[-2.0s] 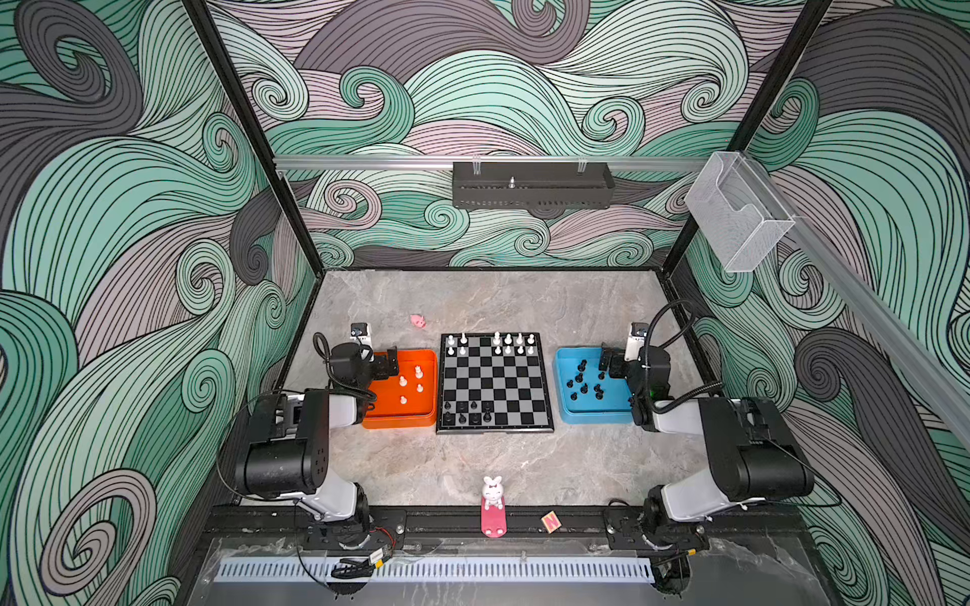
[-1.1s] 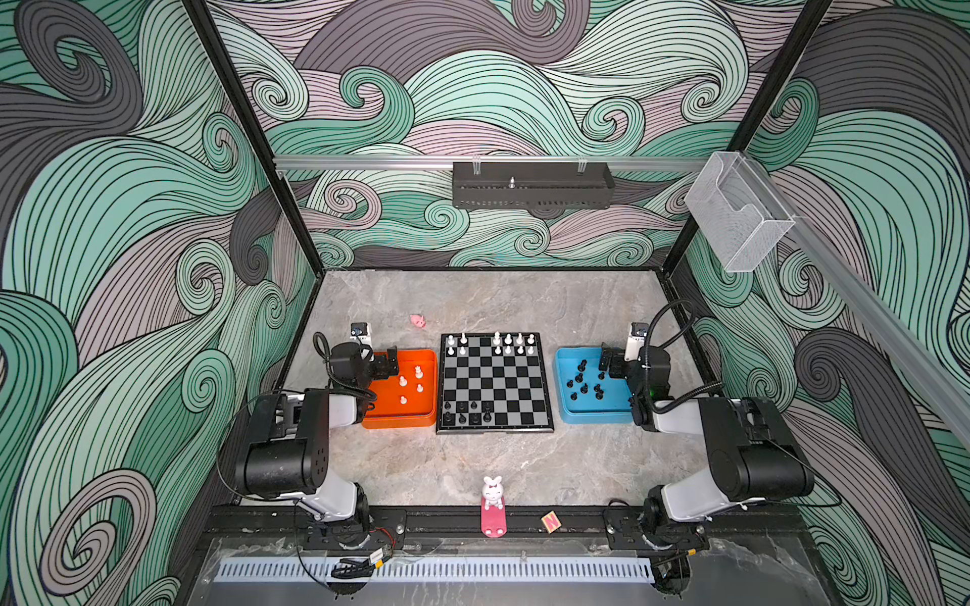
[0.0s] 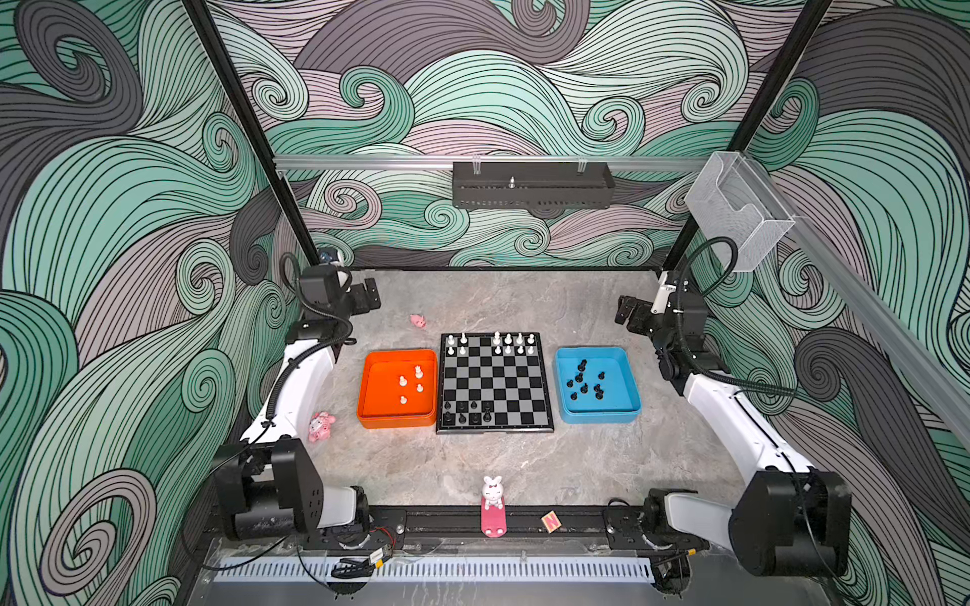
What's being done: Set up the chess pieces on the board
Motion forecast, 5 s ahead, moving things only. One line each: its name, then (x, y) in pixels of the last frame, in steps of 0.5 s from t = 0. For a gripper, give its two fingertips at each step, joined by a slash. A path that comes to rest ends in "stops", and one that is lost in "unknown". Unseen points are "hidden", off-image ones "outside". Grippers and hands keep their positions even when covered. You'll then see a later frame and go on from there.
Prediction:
robot's left gripper: (336, 291)/(374, 284) (402, 316)/(432, 314) (409, 318)/(440, 320) stops
robot's right gripper: (621, 298)/(659, 308) (588, 334)/(623, 340) (582, 355)/(607, 358) (579, 356)/(596, 358) (579, 358)/(592, 360) (578, 361)/(590, 363) (579, 362)/(586, 363) (579, 364)/(584, 365) (582, 361)/(586, 361) (584, 352)/(588, 353) (571, 351)/(575, 350)

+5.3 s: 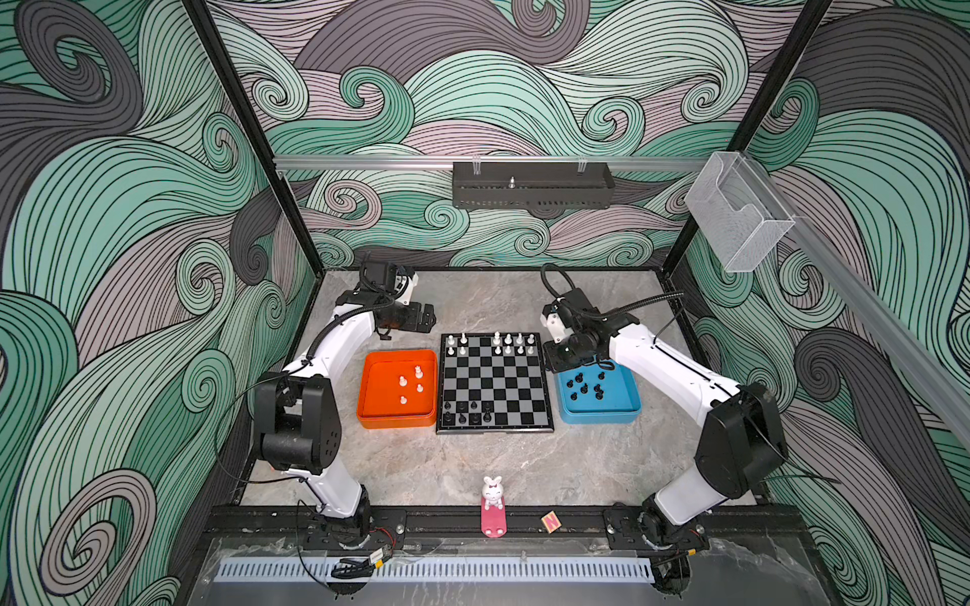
robot's right gripper: (548, 364)/(552, 362) (518, 394)/(523, 391) (510, 406)/(515, 403) (502, 408)/(506, 406) (499, 411)/(503, 409) (499, 413)/(503, 411) (499, 414)/(504, 412) (499, 415)/(504, 412) (499, 414)/(505, 411) (496, 414)/(508, 409) (497, 402)/(515, 395)

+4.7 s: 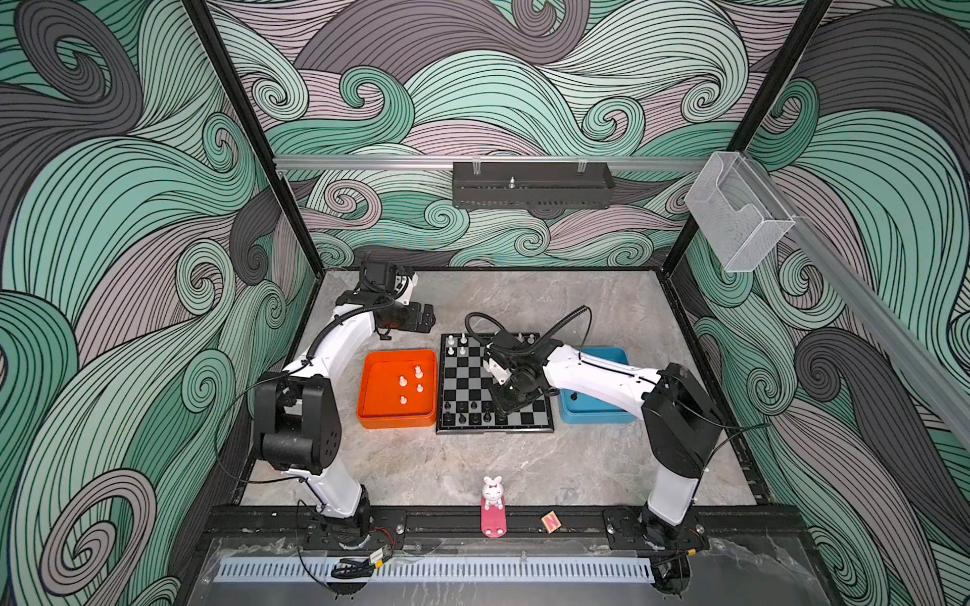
tall white chess piece: (418, 371) (418, 371) (418, 371) (418, 371) (418, 371) (418, 371) (418, 371) (418, 371) (418, 369) (434, 353) (472, 335)
robot's left gripper: (403, 318)/(435, 321) (397, 319)/(431, 320) (387, 345)/(417, 340) (402, 364)/(422, 361) (408, 369)/(423, 366) (414, 367)/(425, 365) (416, 369)/(423, 367) (416, 370)/(422, 369) (416, 367)/(419, 366) (427, 341)/(431, 341) (472, 333)/(476, 334)
robot's right gripper: (496, 411)/(508, 405) (503, 383)/(534, 376) (527, 356)/(560, 354) (539, 357)/(571, 357) (539, 358)/(570, 358) (539, 359)/(571, 359) (539, 359)/(570, 359) (539, 359)/(570, 359) (539, 358)/(570, 358) stops

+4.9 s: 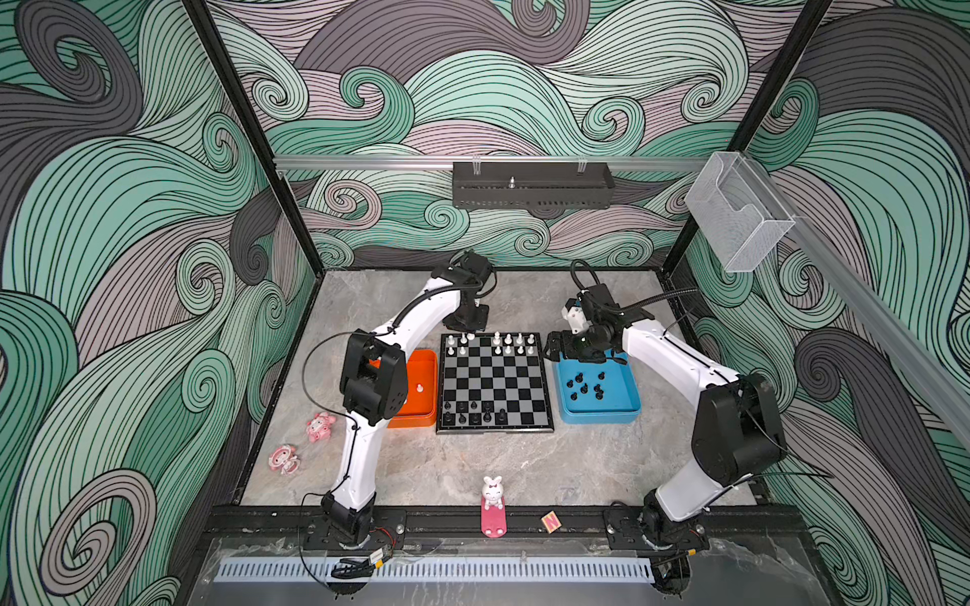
robot's left gripper: (468, 330)/(472, 330) (479, 331)/(482, 332) (482, 331)/(486, 332) (484, 334)/(487, 335) (484, 335)/(488, 335) (484, 334)/(490, 335) (483, 333)/(492, 335) (480, 327)/(493, 329) (457, 323)/(472, 325) (388, 318)/(420, 314) (382, 319)/(413, 314)
robot's right gripper: (544, 354)/(576, 356) (549, 354)/(580, 357) (551, 352)/(582, 356) (552, 353)/(582, 357) (552, 353)/(582, 357) (552, 353)/(582, 357) (552, 354)/(582, 359) (552, 354)/(582, 359) (566, 354)/(598, 360) (588, 367)/(618, 374) (593, 386)/(611, 389)

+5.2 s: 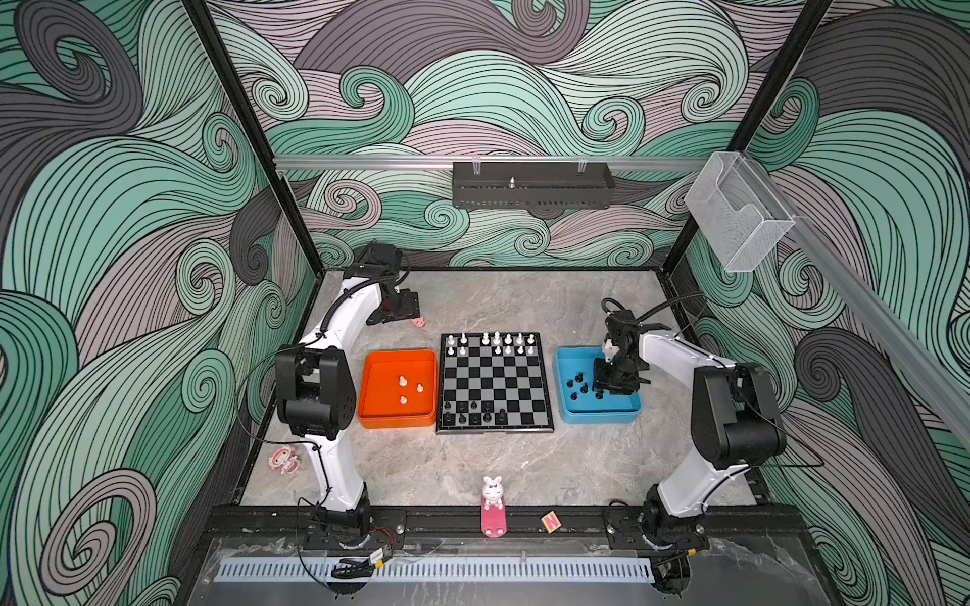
short black chess piece: (599, 394) (599, 394) (600, 392) (597, 385) (578, 395) (560, 405) (541, 415) stops
robot's left gripper: (383, 319)/(414, 314) (383, 319)/(414, 314) (384, 319)/(415, 314) (384, 319)/(415, 314) (384, 319)/(415, 314) (385, 319)/(416, 314) (385, 320)/(417, 314) (386, 320)/(417, 314) (386, 320)/(417, 314) (385, 320)/(417, 314) (375, 358)/(409, 352)
robot's right gripper: (594, 389)/(610, 392) (595, 392)/(604, 393) (599, 390)/(604, 391) (596, 376)/(601, 377) (555, 382)/(560, 381) (539, 406)/(544, 405) (537, 414)/(542, 413) (537, 416)/(543, 414) (536, 415)/(548, 413) (524, 382)/(554, 375) (538, 351)/(574, 347)

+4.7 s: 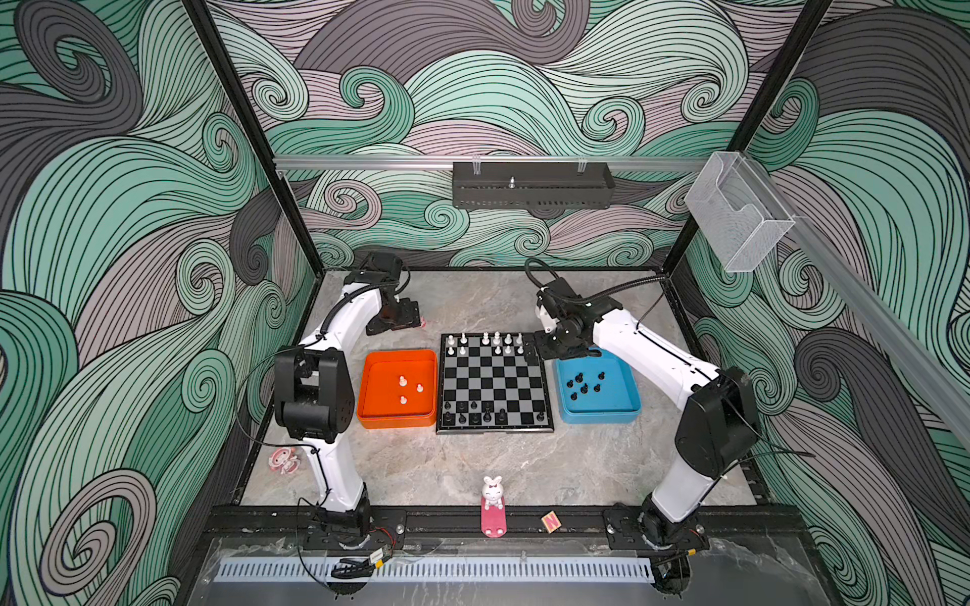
white chess bishop: (403, 380) (403, 380) (403, 380) (403, 380) (403, 380) (403, 380) (403, 380) (402, 368) (434, 336) (465, 327) (471, 331)
robot's left gripper: (383, 330)/(415, 324) (375, 373)/(409, 365) (383, 379)/(414, 371) (391, 379)/(411, 374) (397, 379)/(407, 377) (400, 381)/(406, 380) (401, 381)/(405, 380) (400, 373)/(404, 372) (428, 333)/(433, 333) (468, 323)/(473, 323) (471, 332)/(476, 332)
robot's right gripper: (526, 359)/(562, 353) (543, 359)/(578, 356) (549, 361)/(584, 360) (550, 360)/(585, 360) (550, 360)/(585, 360) (550, 360)/(585, 360) (550, 360)/(585, 360) (550, 360)/(585, 360) (552, 359)/(587, 359) (557, 363)/(592, 364) (559, 362)/(594, 364)

